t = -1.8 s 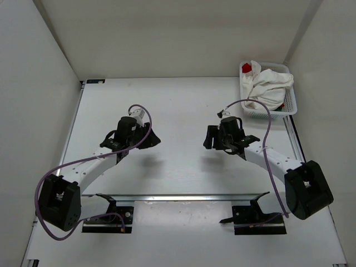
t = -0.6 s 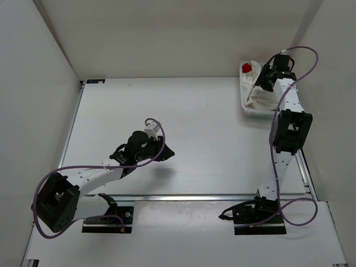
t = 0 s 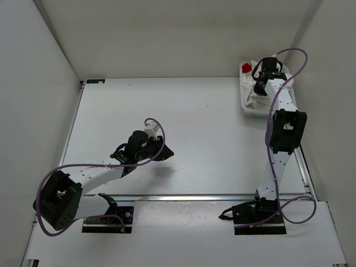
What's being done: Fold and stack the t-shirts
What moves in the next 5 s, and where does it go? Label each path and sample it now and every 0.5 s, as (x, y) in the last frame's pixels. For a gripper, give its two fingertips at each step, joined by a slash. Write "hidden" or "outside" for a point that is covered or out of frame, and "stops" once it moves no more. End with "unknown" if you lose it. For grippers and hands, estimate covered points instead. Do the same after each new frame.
white t-shirt: (267, 88) (267, 88) (243, 89) (218, 90) (196, 98) (195, 150) (195, 150) (194, 149) (187, 138) (179, 127) (161, 106)
robot's left gripper: (171, 153)/(173, 153) (171, 153)/(173, 153) (170, 153)/(172, 153) (169, 150)/(171, 150) (152, 143)/(155, 142) (152, 147)/(155, 145) (158, 166)/(168, 167) (160, 170)/(168, 170) (169, 167)/(169, 167) (157, 108)/(157, 108) (98, 25)/(98, 25)
robot's right gripper: (259, 93)/(261, 94) (257, 93)/(262, 94) (258, 93)/(259, 93) (240, 43)/(242, 43) (245, 44)/(246, 43) (236, 111)/(241, 114) (216, 142)/(222, 144) (208, 164)/(215, 166) (209, 160)/(210, 161) (212, 116)/(213, 117) (215, 81)/(217, 81)

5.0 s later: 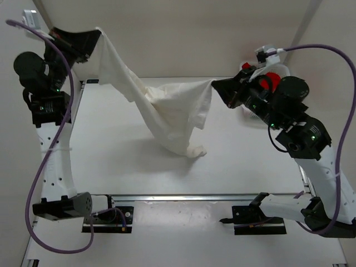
white t-shirt: (161, 106) (167, 120) (174, 127) (175, 128) (176, 128) (171, 127) (167, 126) stops
robot's left gripper: (100, 30)/(100, 30) (122, 15)/(122, 15) (155, 118)/(162, 116) (137, 155)/(139, 154) (145, 154)/(148, 153) (142, 125)/(142, 125) (131, 106)/(131, 106) (137, 116)/(146, 114) (128, 141)/(130, 139) (122, 151)/(126, 145) (124, 148)/(126, 143)
robot's right gripper: (213, 81)/(215, 81) (238, 83)/(239, 83) (226, 101)/(227, 102) (215, 111)/(217, 112) (212, 113)/(213, 113) (215, 120)/(217, 120) (220, 119)/(221, 119) (218, 115)/(220, 116) (214, 121)/(215, 122) (210, 122)/(212, 123) (208, 123)/(209, 123)

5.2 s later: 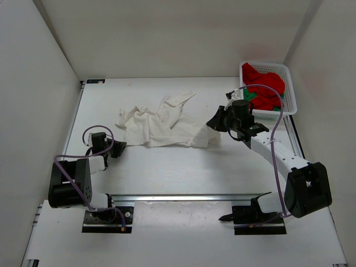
white t-shirt: (167, 126) (171, 120) (180, 109) (185, 120) (167, 81) (161, 67) (164, 93) (168, 120) (166, 116) (164, 112) (164, 112)
robot's left gripper: (124, 145)/(125, 143) (125, 117)/(125, 117) (98, 60)/(98, 60) (110, 79)/(110, 79) (105, 40)/(105, 40) (90, 56)/(90, 56) (106, 141)/(106, 141) (108, 139)/(108, 139) (104, 128)/(104, 128) (103, 124)/(104, 121) (105, 145)/(106, 142)
robot's right gripper: (207, 123)/(209, 123) (218, 119)/(219, 119) (238, 55)/(240, 55) (239, 53)/(241, 53) (253, 28)/(254, 28) (255, 57)/(256, 57) (229, 153)/(230, 153) (226, 151)/(228, 152) (212, 106)/(213, 106) (211, 93)/(213, 94) (222, 123)/(224, 124)

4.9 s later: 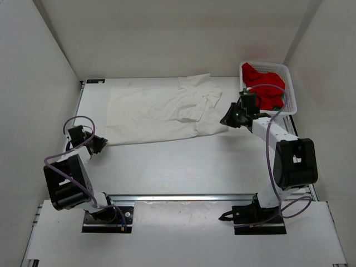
white t-shirt: (164, 112) (164, 112) (164, 112) (169, 118) (172, 123) (174, 128) stops
robot's left gripper: (105, 142)/(106, 140) (107, 146)/(109, 142) (110, 142)/(110, 142) (108, 138)/(108, 138) (107, 153)/(107, 153) (108, 146)/(112, 140) (159, 148)/(159, 148) (161, 152)/(161, 152) (160, 152)/(160, 152) (159, 150)/(160, 150) (159, 156)/(160, 156)
robot's right gripper: (221, 121)/(222, 122) (224, 127)/(230, 130) (225, 124)/(226, 125) (233, 145)/(234, 145) (242, 158)/(243, 159) (238, 151)/(244, 156) (214, 143)/(218, 144) (206, 148)/(210, 149) (203, 145)/(204, 146) (190, 119)/(194, 120) (214, 151)/(215, 152)

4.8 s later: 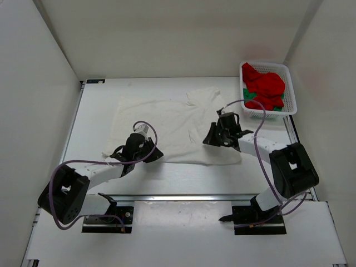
white t-shirt: (175, 129) (174, 131) (174, 137) stops
robot's left gripper: (162, 154)/(162, 154) (158, 158)/(158, 158) (155, 170)/(156, 170) (145, 118)/(145, 118) (113, 101)/(116, 98) (114, 108)/(119, 105) (117, 105)/(118, 105) (118, 107)/(118, 107) (120, 98)/(120, 98) (122, 100)/(122, 100) (123, 101)/(123, 101)
robot's right gripper: (203, 141)/(204, 141) (219, 157)/(220, 157) (218, 161)/(221, 162) (199, 138)/(200, 138) (196, 150)/(197, 150) (196, 149)/(197, 149) (195, 147)/(196, 147) (203, 109)/(207, 110) (213, 89)/(220, 91) (214, 93)/(220, 95) (212, 94)/(213, 95)

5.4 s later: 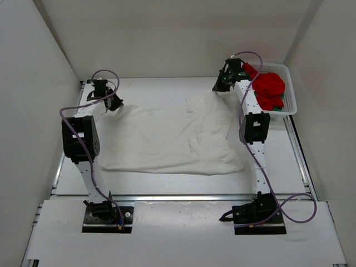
white t-shirt: (173, 137) (172, 138) (171, 142) (170, 149) (171, 151) stops
robot's left gripper: (121, 104)/(121, 104) (112, 106)/(112, 106) (112, 109)/(112, 109) (103, 115)/(103, 115) (103, 136)/(103, 136) (120, 122)/(121, 121) (158, 136)/(159, 136) (163, 142)/(164, 141) stops
robot's right gripper: (213, 90)/(214, 90) (210, 95)/(211, 95) (220, 119)/(221, 120) (227, 129)/(228, 129) (227, 156)/(228, 157) (224, 143)/(226, 144) (197, 138)/(203, 138) (199, 146)/(200, 146) (192, 167)/(195, 166) (202, 146)/(203, 146) (198, 173)/(199, 172)

